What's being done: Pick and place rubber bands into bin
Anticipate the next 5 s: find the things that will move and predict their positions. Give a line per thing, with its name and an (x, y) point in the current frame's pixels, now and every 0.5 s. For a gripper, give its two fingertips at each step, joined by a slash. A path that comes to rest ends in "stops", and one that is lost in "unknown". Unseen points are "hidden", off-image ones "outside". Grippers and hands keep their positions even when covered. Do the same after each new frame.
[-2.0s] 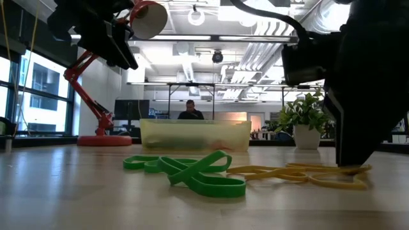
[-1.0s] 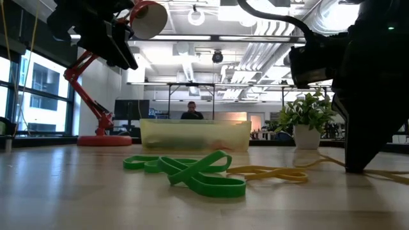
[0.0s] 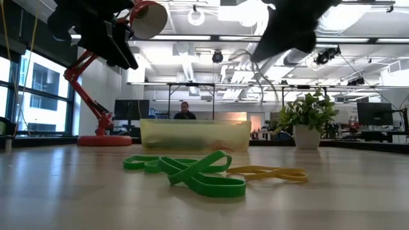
yellow rubber band: (252, 77) (230, 71) (232, 90) (229, 111) (227, 123) (225, 139) stops
robot's right gripper: (254, 62)/(254, 62) (231, 54)/(231, 54) (233, 70)/(233, 70) (224, 102)/(224, 102) (230, 118)/(230, 118) (228, 118)/(232, 120) (221, 90)/(224, 95) (257, 77)/(253, 85) (268, 110)/(258, 120) (252, 145)/(246, 149) (261, 165)/(252, 168)

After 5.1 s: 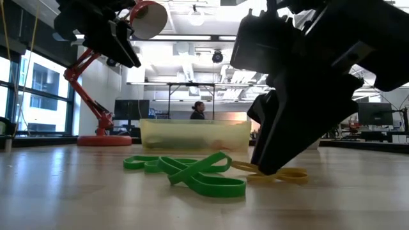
yellow rubber band: (268, 172) (268, 172) (265, 169) (260, 150) (241, 106) (223, 74) (223, 78) (224, 94) (222, 115) (225, 128) (225, 136)
robot's right gripper: (265, 170)/(256, 171) (266, 188)/(260, 187) (255, 179)/(255, 179) (241, 124)/(241, 124) (224, 61)/(224, 61) (214, 28)/(214, 28) (216, 43)/(216, 43) (221, 60)/(221, 60) (216, 95)/(216, 95) (220, 112)/(220, 112) (218, 115)/(222, 117)

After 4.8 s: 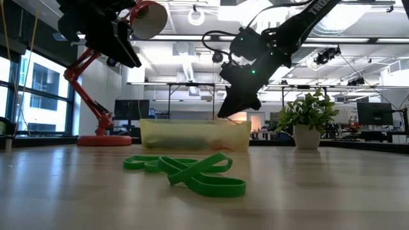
yellow rubber band: (226, 132) (224, 141) stops
green rubber band: (144, 162) (144, 162) (144, 162) (144, 162) (144, 162) (144, 162) (144, 162) (144, 162) (143, 162) (146, 157) (159, 134)
robot's left gripper: (140, 66)/(134, 66) (140, 66)/(134, 66) (137, 62)/(123, 53) (148, 103)/(140, 94) (143, 127)/(142, 125) (150, 128)/(150, 128) (145, 149)/(140, 153) (146, 163)/(142, 167) (138, 167)/(138, 167) (144, 153)/(144, 153) (164, 111)/(164, 111)
robot's right gripper: (219, 116)/(220, 117) (216, 111)/(221, 116) (247, 51)/(244, 59) (315, 37)/(306, 45) (323, 68)/(316, 73) (321, 84)/(315, 90) (319, 83)/(313, 89) (318, 82)/(313, 89) (316, 83)/(311, 89) stops

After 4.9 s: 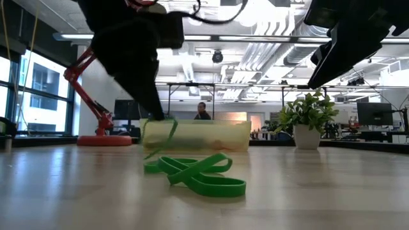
green rubber band: (158, 136) (161, 127) (164, 119) (166, 116) (167, 123) (167, 133) (167, 139) stops
robot's left gripper: (161, 120)/(161, 120) (177, 84)/(177, 84) (174, 93)/(174, 93) (166, 105)/(166, 105) (169, 112)/(169, 112) (167, 112)/(166, 113) (174, 111)/(172, 111) (182, 87)/(177, 86) (178, 119)/(167, 118) (177, 157)/(163, 160) (172, 160)/(166, 161)
robot's right gripper: (316, 83)/(310, 88) (307, 83)/(303, 87) (286, 74)/(287, 78) (275, 76)/(279, 80) (272, 76)/(276, 81) (273, 77)/(277, 81) (276, 80)/(279, 84) stops

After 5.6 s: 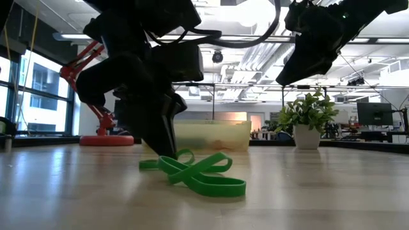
green rubber band: (167, 161) (183, 133) (199, 106) (200, 101) (189, 112) (179, 123) (179, 136) (180, 140) stops
robot's left gripper: (169, 167)/(168, 167) (182, 150)/(182, 150) (213, 86)/(213, 86) (192, 95)/(192, 95) (181, 104)/(181, 104) (178, 111)/(178, 112) (182, 113)/(181, 114) (197, 102)/(193, 101) (220, 70)/(211, 68) (219, 138)/(204, 139) (227, 144)/(223, 142)
robot's right gripper: (278, 82)/(280, 85) (281, 85)/(282, 88) (286, 95)/(288, 97) (288, 100)/(290, 103) (284, 97)/(287, 101) (283, 96)/(286, 100) (283, 96)/(286, 100) (284, 97)/(287, 100) (286, 98)/(287, 101) (329, 114)/(324, 116) (343, 112)/(336, 115)

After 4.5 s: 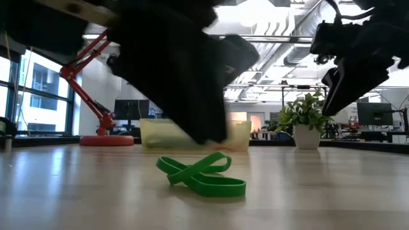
green rubber band: (200, 169) (200, 169) (199, 170) (199, 171) (199, 171) (199, 163) (201, 124) (199, 118) (196, 121) (193, 123) (193, 128)
robot's left gripper: (219, 138)/(204, 139) (227, 144)/(223, 142) (219, 152)/(220, 146) (202, 162)/(202, 152) (219, 172)/(229, 154) (222, 180)/(227, 175) (213, 118)/(213, 118) (194, 96)/(194, 96) (191, 109)/(191, 109) (188, 112)/(188, 112) (188, 112)/(185, 113)
robot's right gripper: (329, 114)/(324, 116) (343, 112)/(336, 115) (343, 112)/(336, 114) (343, 113)/(336, 114) (341, 112)/(334, 113) (341, 113)/(334, 113) (331, 103)/(325, 106) (289, 69)/(288, 78) (279, 54)/(280, 66) stops

